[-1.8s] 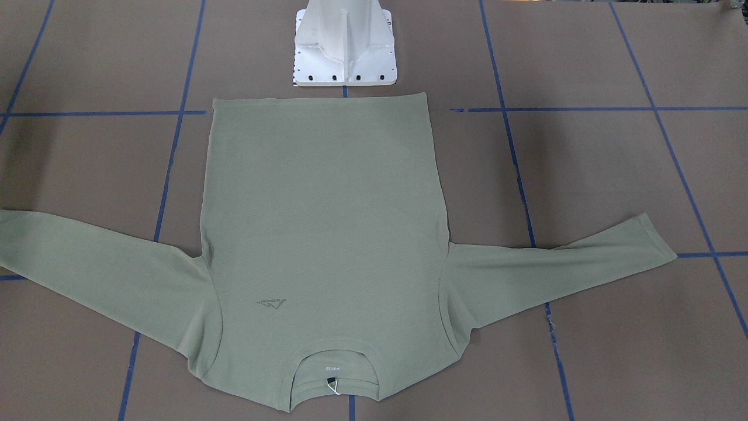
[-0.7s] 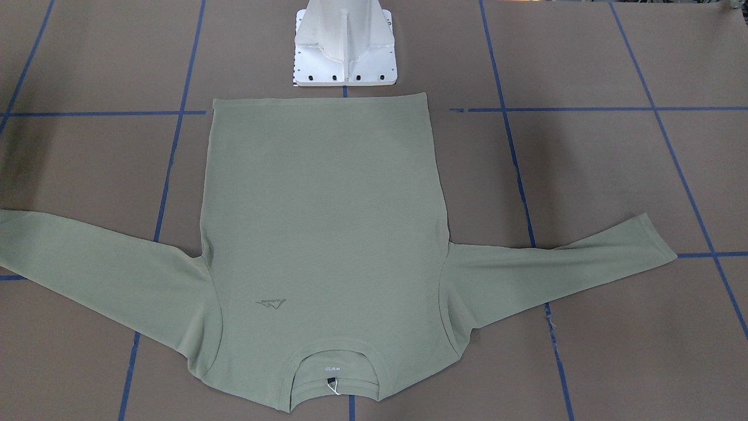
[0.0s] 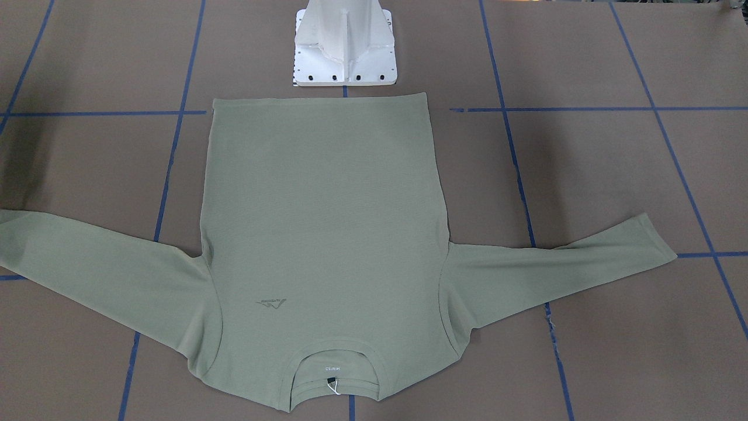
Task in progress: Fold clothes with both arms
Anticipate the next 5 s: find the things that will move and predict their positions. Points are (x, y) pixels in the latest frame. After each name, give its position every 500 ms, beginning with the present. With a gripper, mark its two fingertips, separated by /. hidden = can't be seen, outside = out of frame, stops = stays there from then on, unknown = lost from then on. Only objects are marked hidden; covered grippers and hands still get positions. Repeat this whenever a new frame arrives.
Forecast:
robot's right gripper: outside outside outside outside outside (4, 228)/outside (8, 227)/outside (3, 230)/outside outside (24, 238)/(22, 239) (123, 261)/(121, 262)

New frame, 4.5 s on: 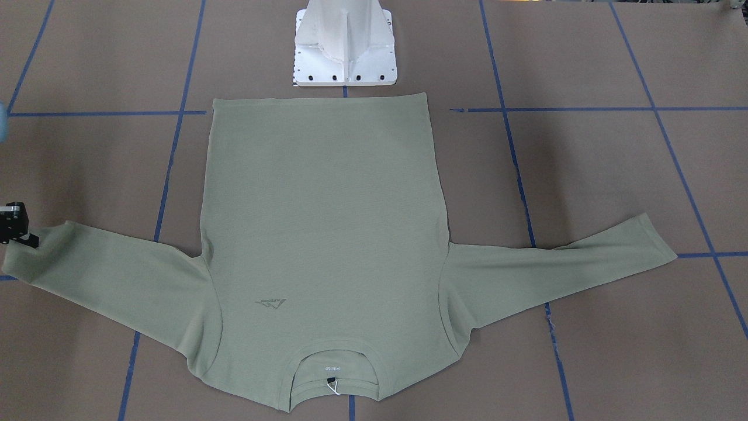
green long-sleeved shirt: (326, 255) (338, 254) (349, 253) (358, 253) stops
robot's left gripper: outside outside outside outside outside outside outside outside outside (725, 213)/(683, 210) (678, 212)/(642, 216)
robot's right gripper: (28, 240)/(25, 240) (134, 261)/(132, 262) (292, 237)/(289, 238) (381, 207)/(379, 208) (402, 189)/(400, 190) (406, 196)/(405, 197) (445, 180)/(435, 185) (469, 162)/(430, 181) (414, 176)/(369, 188) (273, 184)/(224, 187) (192, 184)/(140, 184)

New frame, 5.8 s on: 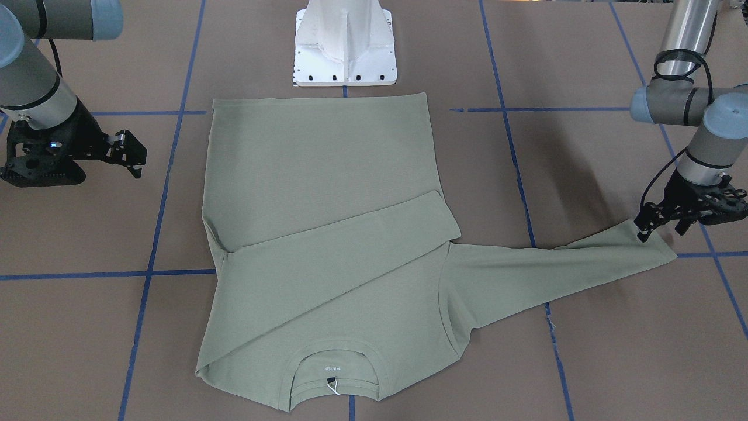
robot's left gripper: (677, 235)/(641, 241) (678, 235)/(642, 240) (674, 236)/(642, 241) (667, 239)/(647, 242) (665, 239)/(648, 242) (654, 238)/(654, 238) (649, 229)/(649, 229) (662, 226)/(638, 228) stops

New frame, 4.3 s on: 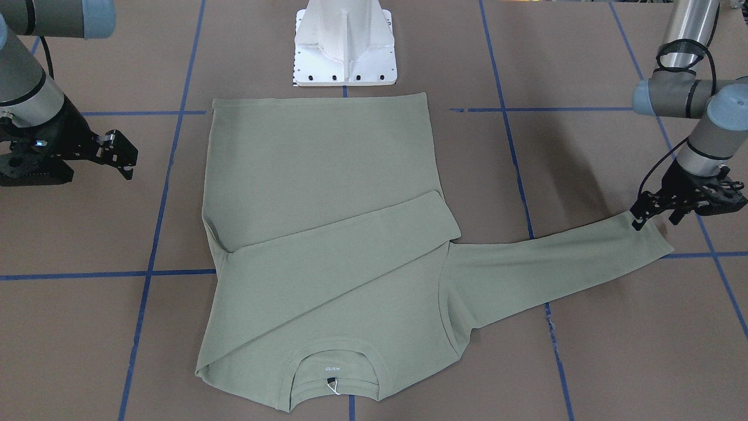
green long-sleeved shirt: (360, 251) (360, 251) (360, 251) (361, 251) (360, 252) (357, 252) (354, 253) (339, 253) (331, 251) stops
robot's left gripper: (671, 225)/(636, 229) (669, 226)/(637, 230) (666, 227)/(637, 231) (656, 230)/(642, 232) (645, 230)/(644, 230) (621, 236)/(620, 236) (559, 264)/(558, 264) (399, 268)/(398, 268) (282, 205)/(281, 205) (262, 179)/(261, 179) (248, 181)/(243, 181)
robot's right gripper: (129, 176)/(74, 178) (129, 176)/(74, 178) (127, 176)/(72, 178) (127, 176)/(72, 178) (126, 177)/(71, 178) (121, 175)/(65, 176) (100, 158)/(45, 157) (80, 154)/(26, 152) (72, 157)/(18, 155) stops

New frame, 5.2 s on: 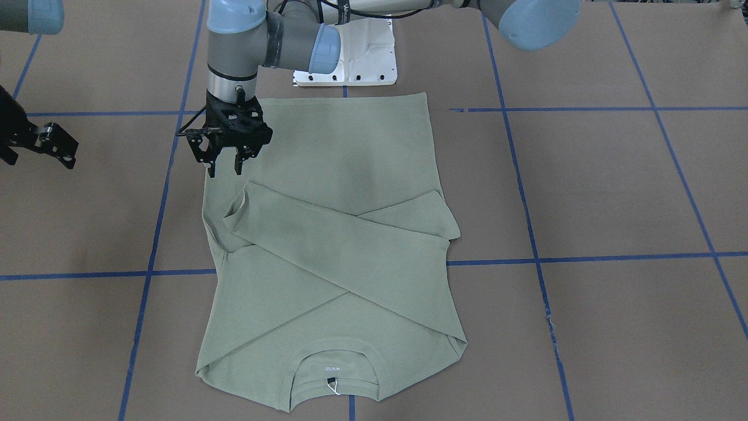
robot's left gripper: (238, 173)/(216, 175) (260, 174)/(217, 173) (321, 179)/(278, 176) (424, 175)/(380, 169) (491, 155)/(447, 147) (496, 150)/(452, 142) stops
robot's right gripper: (70, 164)/(17, 160) (74, 168)/(20, 165) (98, 166)/(48, 164) (182, 140)/(139, 137) (242, 108)/(203, 105) (245, 111)/(208, 107) (237, 118)/(201, 113) (238, 114)/(203, 109) (235, 114)/(206, 109) (231, 113)/(209, 110) (221, 112)/(220, 112)

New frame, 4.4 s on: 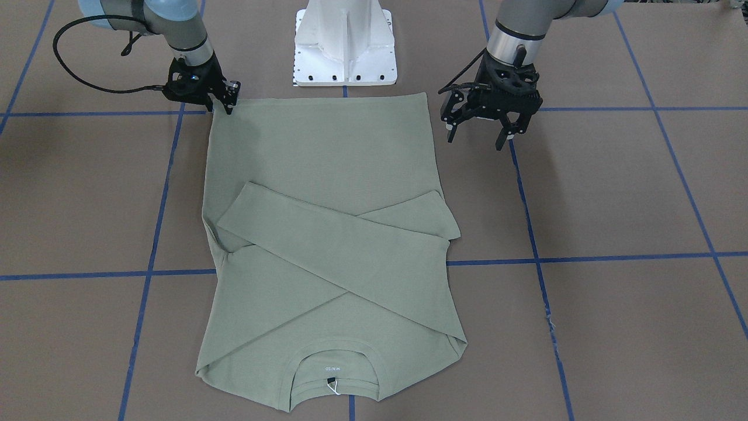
robot's left gripper: (494, 150)/(450, 142) (495, 150)/(450, 142) (489, 149)/(446, 146) (441, 109)/(405, 111) (431, 96)/(398, 100) (431, 97)/(400, 102) (434, 98)/(407, 102) (432, 99)/(411, 103) (422, 101)/(418, 101) (416, 95)/(415, 95) (424, 78)/(423, 78)
robot's right gripper: (232, 113)/(207, 109) (224, 112)/(218, 111) (225, 109)/(224, 109) (231, 103)/(229, 103) (230, 105)/(229, 104) (231, 104)/(230, 104) (231, 104)/(230, 104) (231, 104)/(229, 104) (229, 105)/(228, 105) (225, 105)/(224, 104) (214, 87)/(213, 87)

